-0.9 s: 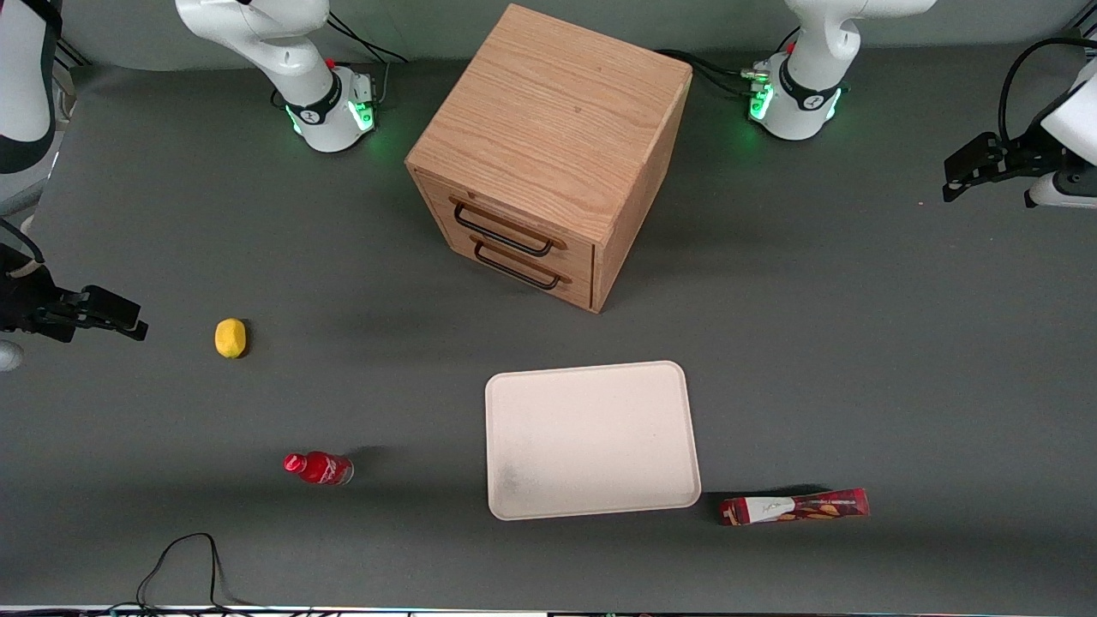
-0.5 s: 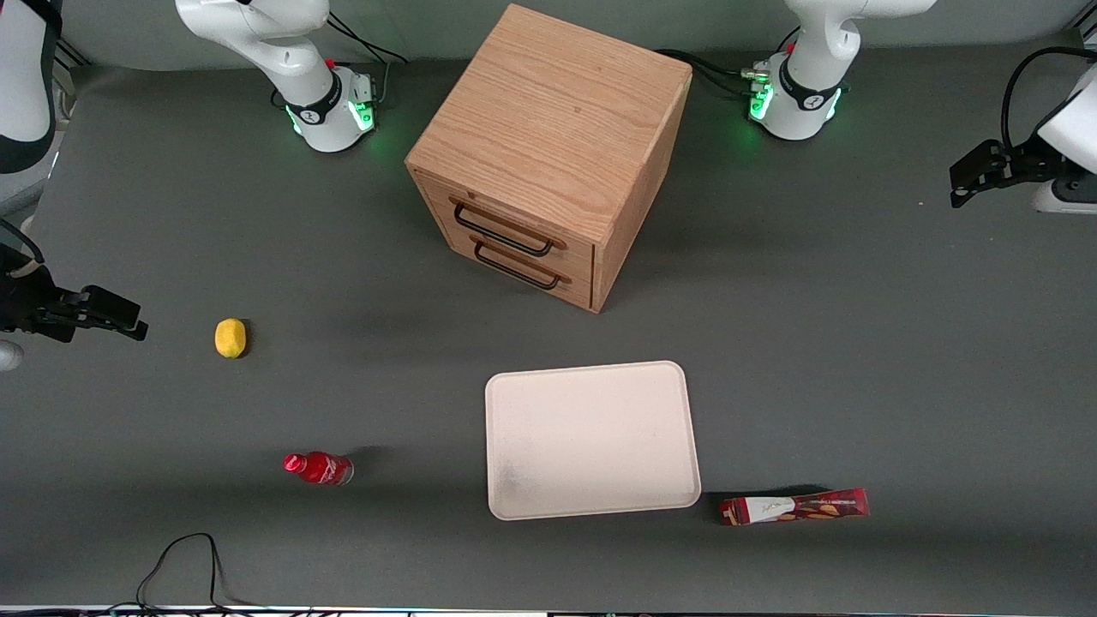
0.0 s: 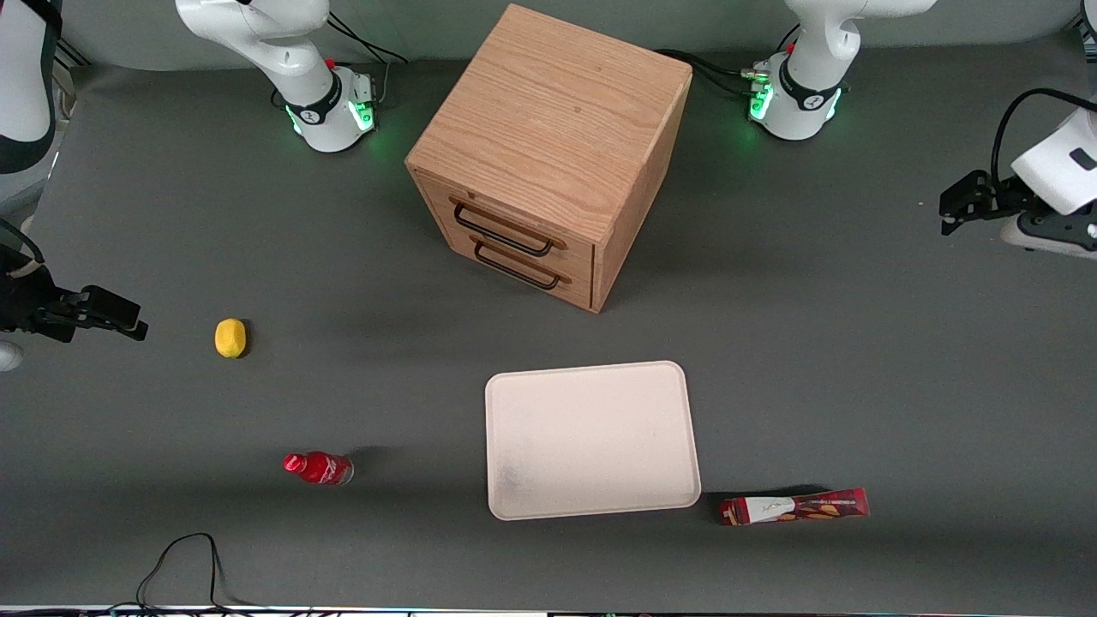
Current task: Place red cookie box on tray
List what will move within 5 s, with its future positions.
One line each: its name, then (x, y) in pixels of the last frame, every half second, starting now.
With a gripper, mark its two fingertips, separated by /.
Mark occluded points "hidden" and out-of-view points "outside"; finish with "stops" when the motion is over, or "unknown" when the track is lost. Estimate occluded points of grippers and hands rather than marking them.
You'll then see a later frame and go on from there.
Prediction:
red cookie box: (794, 507) (794, 507) (794, 507) (794, 507) (794, 507) (794, 507) (796, 510) (803, 516) (831, 484) (815, 452) (725, 420)
gripper: (945, 229)/(1023, 243) (916, 309)/(979, 354) (876, 386)/(906, 448) (827, 443)/(846, 501) (797, 471)/(813, 525) (789, 484)/(805, 534) (792, 498)/(799, 521) (805, 509)/(806, 512) (846, 492)/(849, 494) (827, 436)/(830, 437) (716, 409)/(718, 409)

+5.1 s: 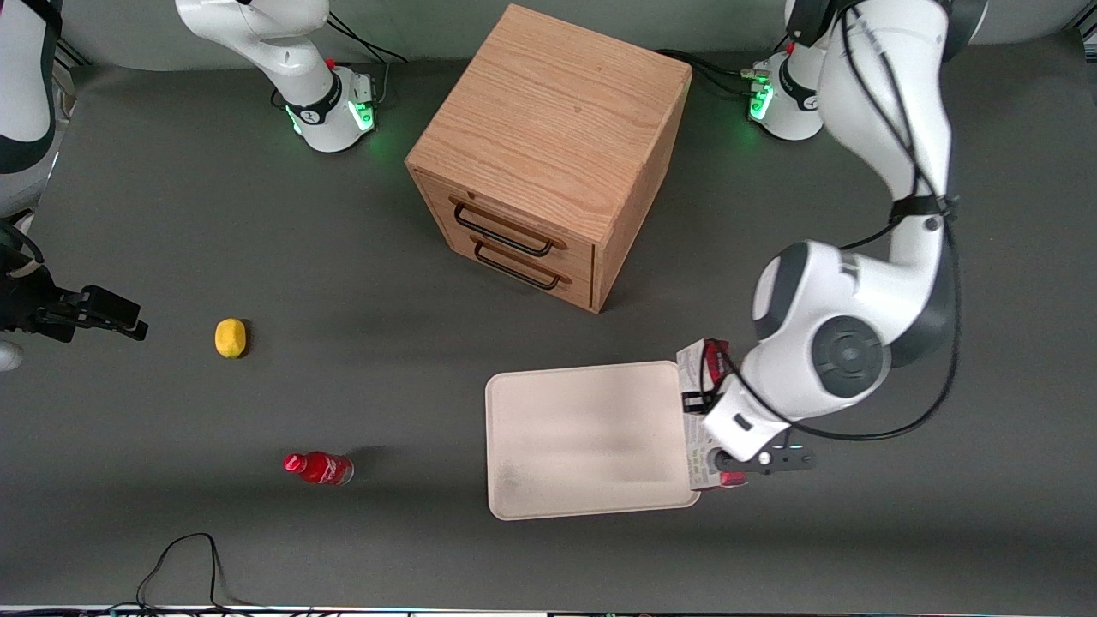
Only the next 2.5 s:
red cookie box: (711, 415) (689, 427) (679, 425) stops
gripper: (705, 410)/(707, 409) (681, 422)/(683, 422) (670, 420)/(676, 419) (658, 432)/(702, 426) (783, 391)/(840, 376) (915, 275)/(985, 270)

